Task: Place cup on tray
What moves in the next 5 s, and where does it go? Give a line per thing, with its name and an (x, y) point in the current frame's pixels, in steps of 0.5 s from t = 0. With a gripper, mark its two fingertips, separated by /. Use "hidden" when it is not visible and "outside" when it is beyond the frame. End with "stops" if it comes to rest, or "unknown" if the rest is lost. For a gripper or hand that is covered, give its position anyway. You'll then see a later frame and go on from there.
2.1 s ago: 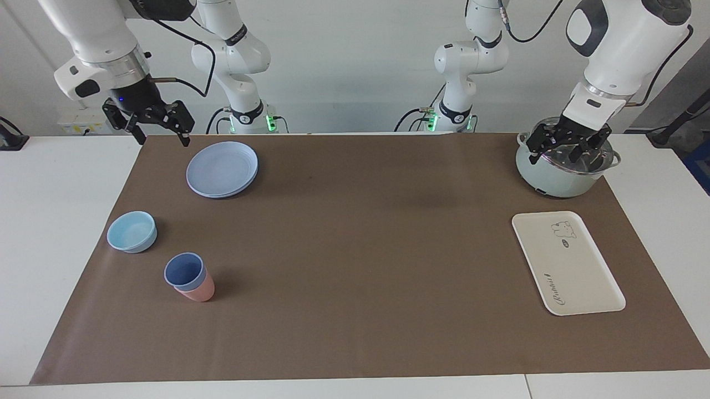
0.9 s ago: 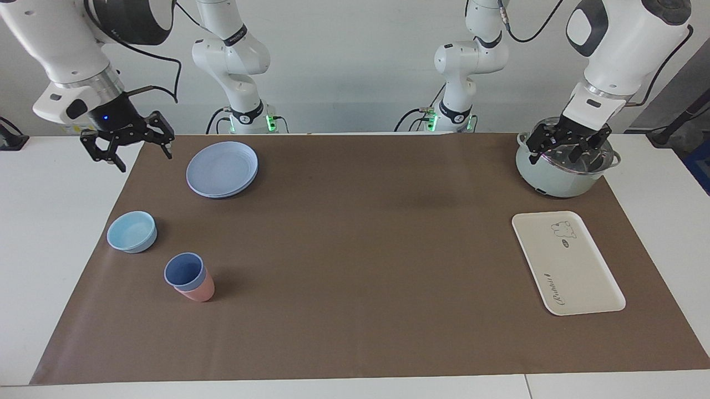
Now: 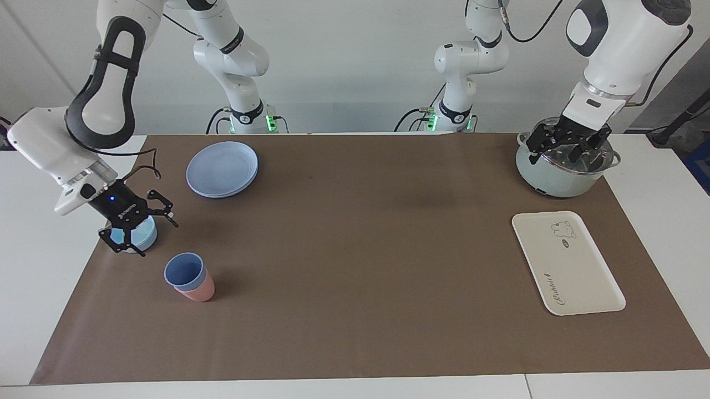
blue cup: (189, 276) (189, 276) (189, 276) (189, 276) (189, 276) (190, 276) (191, 276) (194, 278) (198, 263) (215, 233) (272, 203)
pink cup: (193, 282) (193, 282) (193, 282) (193, 282) (194, 282) (195, 282) (195, 282) (199, 283) (202, 268) (214, 233) (266, 204)
robot's left gripper: (534, 161)/(571, 160) (534, 161)/(571, 160) (534, 161)/(571, 160) (534, 161)/(571, 160) (544, 163)/(580, 161) (545, 164)/(582, 162) (545, 164)/(582, 162) (547, 164)/(583, 162) (547, 164)/(583, 161) (525, 165)/(551, 165) (449, 185)/(465, 187)
robot's right gripper: (146, 255)/(176, 229) (157, 274)/(185, 246) (169, 285)/(196, 258) (170, 289)/(198, 262) (174, 293)/(202, 266) (180, 294)/(207, 267) (185, 297)/(213, 269) (194, 298)/(217, 273) (185, 287)/(213, 262) (200, 256)/(228, 233) (256, 220)/(281, 198)

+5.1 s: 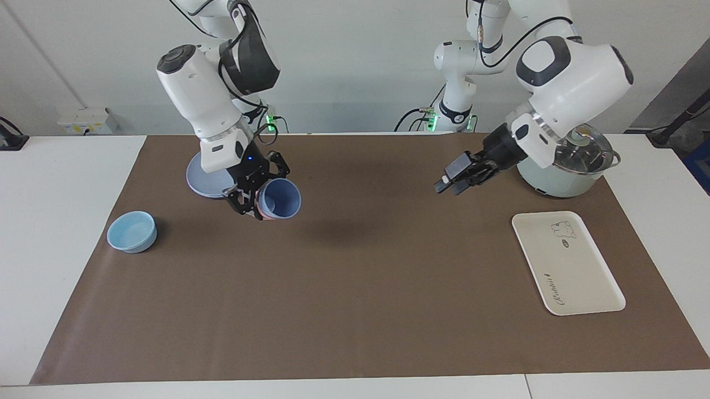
blue cup: (278, 199) (298, 188) (303, 185) (304, 185) (304, 184) (325, 191) (390, 218) (505, 242) (575, 257) (591, 262) (588, 255)
pink cup: (272, 201) (284, 192) (287, 190) (287, 190) (287, 190) (288, 190) (288, 191) (270, 200) (226, 226) (205, 250) (204, 264)
robot's left gripper: (440, 188)/(456, 190) (357, 193)/(371, 195) (320, 184)/(335, 187) (321, 185)/(336, 188) (311, 179)/(317, 180) (322, 184)/(324, 184) (392, 211)/(393, 211) (522, 247)/(524, 247) (605, 253)/(607, 253) (607, 262)/(608, 262) (600, 254)/(602, 254)
robot's right gripper: (260, 219)/(285, 196) (282, 207)/(301, 186) (288, 204)/(306, 183) (287, 204)/(306, 183) (287, 204)/(305, 183) (287, 204)/(305, 183) (287, 207)/(306, 186) (268, 214)/(290, 193) (211, 239)/(236, 214) (199, 271)/(224, 246) (196, 281)/(220, 258)

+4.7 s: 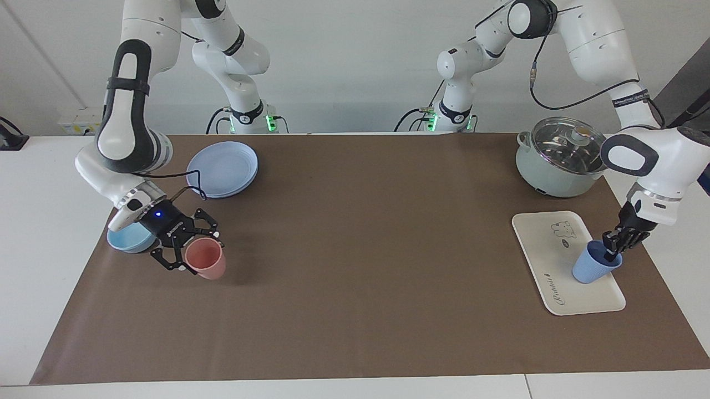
blue cup: (596, 262) (584, 250) stops
robot's left gripper: (609, 260)/(611, 260) (598, 250)/(599, 250) (601, 247)/(602, 247) (600, 248)/(603, 247) (594, 244)/(616, 241) (571, 227)/(603, 223) (552, 191)/(588, 187) (539, 160)/(575, 157) (539, 163)/(576, 160) (540, 163)/(578, 161) (545, 164)/(582, 161)
robot's right gripper: (199, 274)/(223, 250) (197, 283)/(221, 260) (194, 282)/(217, 259) (191, 282)/(218, 256) (182, 277)/(211, 251) (166, 251)/(197, 223) (153, 214)/(190, 192) (173, 192)/(214, 180) (171, 158)/(213, 157) (159, 140)/(201, 140) (145, 143)/(187, 144)

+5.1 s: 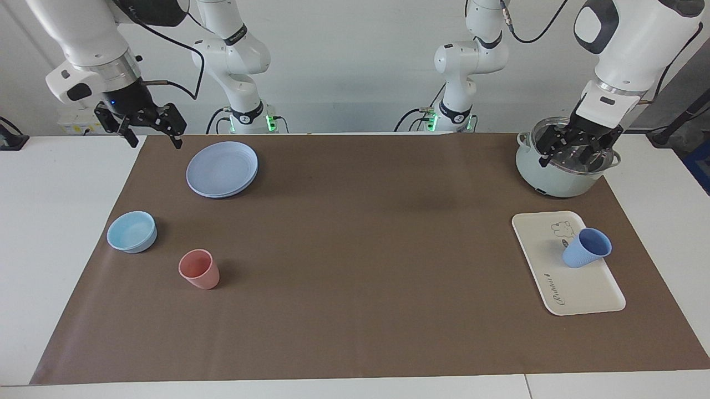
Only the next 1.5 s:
robot's right gripper: (137, 145)/(179, 146) (151, 149)/(191, 150) stops

